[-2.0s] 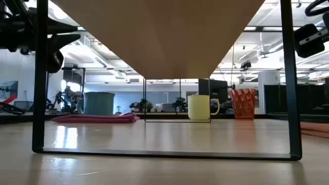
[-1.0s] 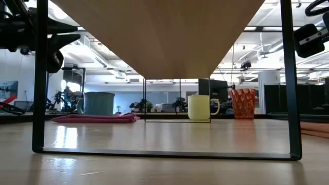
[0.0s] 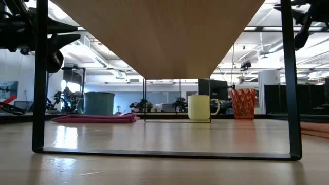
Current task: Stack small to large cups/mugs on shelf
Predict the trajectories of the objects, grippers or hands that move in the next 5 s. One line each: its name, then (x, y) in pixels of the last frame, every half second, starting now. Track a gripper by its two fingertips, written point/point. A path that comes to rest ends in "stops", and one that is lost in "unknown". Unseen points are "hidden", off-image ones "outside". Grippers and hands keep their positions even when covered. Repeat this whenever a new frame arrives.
yellow mug: (201, 107) (201, 107) (201, 107) (201, 107) (201, 107) (201, 107) (202, 107) (204, 97) hidden hidden hidden
robot's left gripper: (77, 38)/(75, 33) (78, 29)/(77, 24) (73, 11)/(71, 5) (73, 19)/(73, 14) (72, 17)/(72, 13) (72, 19)/(73, 15) (72, 22)/(73, 18) (72, 21)/(73, 18) (72, 21)/(73, 18) (79, 30)/(79, 26) (86, 33)/(86, 33)
robot's right gripper: (262, 12)/(262, 12) outside outside (213, 43)/(214, 43) (194, 71)/(200, 73) (191, 92)/(196, 93) (197, 102)/(201, 102) (197, 90)/(197, 90) (192, 42)/(192, 42) (185, 30)/(185, 30) (182, 31)/(182, 31)

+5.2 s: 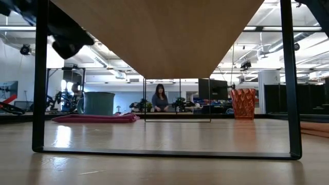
orange textured cup: (243, 103) (243, 103) (243, 103) (243, 103) (243, 103) (243, 103) (243, 103) (243, 103) (243, 103) (243, 103) (243, 92)
wooden shelf with black metal legs: (167, 62) (176, 62) (191, 62) stops
robot's left gripper: (93, 38)/(93, 38) (113, 47)/(113, 47) (124, 44)/(124, 44) (112, 46)/(112, 46) (99, 48)/(99, 48) (100, 48)/(100, 48) (103, 30)/(103, 30) (100, 19)/(100, 19) (100, 21)/(100, 21) (102, 27)/(102, 27) (102, 28)/(102, 28)
robot's right gripper: (182, 32)/(182, 32) (186, 41)/(186, 41) (186, 44)/(187, 44) (179, 47)/(179, 47) (177, 47)/(177, 47) (173, 41)/(176, 45) (188, 30)/(191, 32) (221, 66)/(225, 67) (233, 84)/(239, 84) (234, 94)/(241, 95) (233, 99)/(236, 99)

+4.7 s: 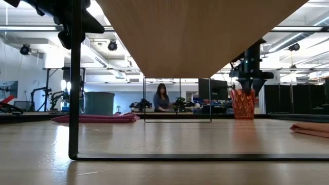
orange textured cup: (243, 103) (242, 84) (242, 65) (241, 45) hidden hidden hidden hidden hidden hidden hidden
robot's left gripper: (102, 28)/(102, 28) (103, 30)/(103, 30) (105, 32)/(105, 32) (106, 33)/(106, 33) (102, 30)/(102, 30) (101, 36)/(101, 36) (98, 36)/(98, 36) (95, 42)/(95, 42) stops
robot's right gripper: (234, 97)/(241, 98) (234, 99)/(234, 99) (234, 83)/(234, 83) (235, 40)/(235, 40) (230, 28)/(230, 28) (211, 8)/(211, 8) outside outside outside outside outside

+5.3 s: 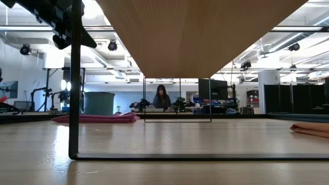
teal mug: (97, 105) (97, 105) (97, 105) (97, 105) (97, 105) (97, 105) (97, 104) (95, 93) (97, 60) (109, 35) (125, 23)
robot's left gripper: (95, 43)/(95, 43) (95, 43)/(95, 43) (95, 40)/(95, 40) (92, 56)/(92, 56) (102, 73)/(106, 72) (102, 91)/(106, 91) (104, 96)/(104, 96) (103, 85)/(103, 85) (99, 47)/(99, 47) (108, 11)/(108, 10) outside

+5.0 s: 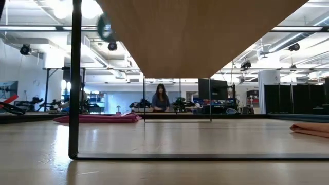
robot's left gripper: outside outside outside outside outside outside outside (136, 17)/(139, 12) (133, 24)/(136, 17) (138, 34)/(142, 28) (139, 35)/(142, 30)
robot's right gripper: outside outside outside outside outside outside outside outside outside (214, 2)/(214, 2) (204, 7)/(204, 8)

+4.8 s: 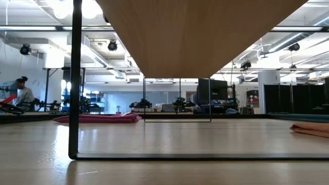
robot's left gripper: (138, 34)/(142, 29) (136, 34)/(139, 29) outside outside outside (88, 35)/(85, 24) (82, 55)/(79, 45) (84, 69)/(82, 60) (84, 72)/(83, 64) stops
robot's right gripper: (205, 6)/(205, 6) (213, 6)/(214, 6) outside outside outside outside (253, 19)/(253, 19) (251, 46)/(251, 46) (268, 71)/(268, 71) (268, 48)/(268, 48) (272, 28)/(272, 28)

